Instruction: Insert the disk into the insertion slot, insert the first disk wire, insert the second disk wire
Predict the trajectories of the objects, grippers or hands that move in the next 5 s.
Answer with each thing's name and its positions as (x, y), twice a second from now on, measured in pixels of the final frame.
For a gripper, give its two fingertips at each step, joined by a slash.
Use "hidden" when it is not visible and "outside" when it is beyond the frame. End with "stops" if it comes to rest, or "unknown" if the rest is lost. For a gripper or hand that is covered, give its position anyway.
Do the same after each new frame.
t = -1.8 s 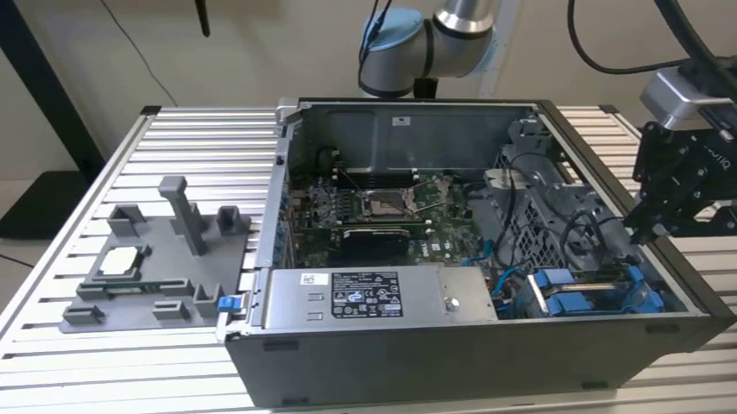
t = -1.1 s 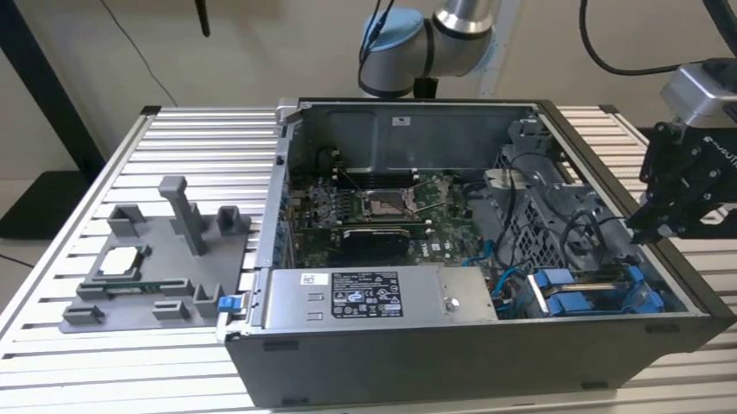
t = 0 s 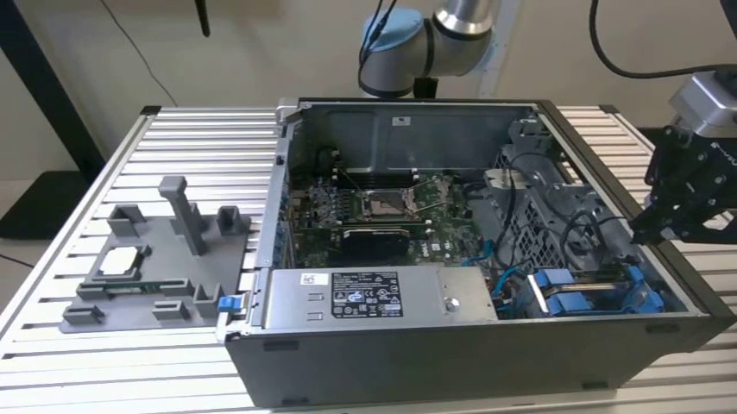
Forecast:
gripper: (632, 195)/(673, 264) (632, 192)/(667, 261) (639, 230)/(639, 230) (639, 230)/(639, 230) (639, 231)/(639, 231) (640, 232)/(640, 232) (640, 230)/(640, 230) (641, 232)/(641, 232) (632, 193)/(671, 263) (631, 197)/(669, 267) (637, 231)/(644, 243)

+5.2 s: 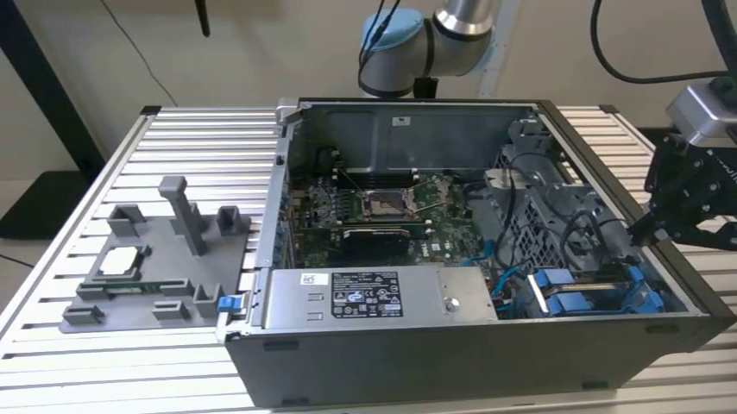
black disk cable: (599, 227) (598, 225) (597, 223) (596, 222) (591, 221) (580, 220) (573, 219) (568, 219) (565, 220) (562, 224) (559, 228)
gripper: (639, 238)/(639, 238) (639, 238)/(639, 238) (642, 233)/(642, 233) (636, 230)/(636, 230) (628, 228)/(628, 228) (619, 227)/(619, 227) (607, 227)/(607, 227) (593, 228)/(593, 228) (592, 232)/(592, 232) (591, 239)/(591, 239) (588, 247)/(588, 247)

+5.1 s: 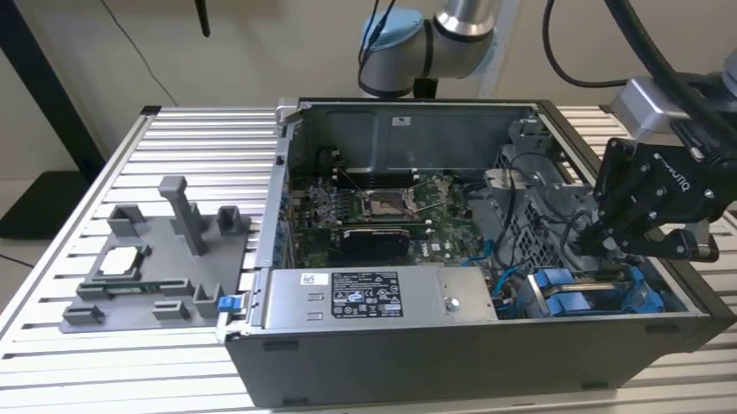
gripper: (588, 249)/(588, 249) (592, 259)/(592, 259) (594, 265)/(594, 265) (594, 265)/(594, 265) (594, 265)/(594, 265) (593, 264)/(593, 264) (594, 265)/(594, 265) (593, 267)/(593, 267) (592, 268)/(592, 268) (591, 217)/(630, 291) (601, 202)/(642, 277)

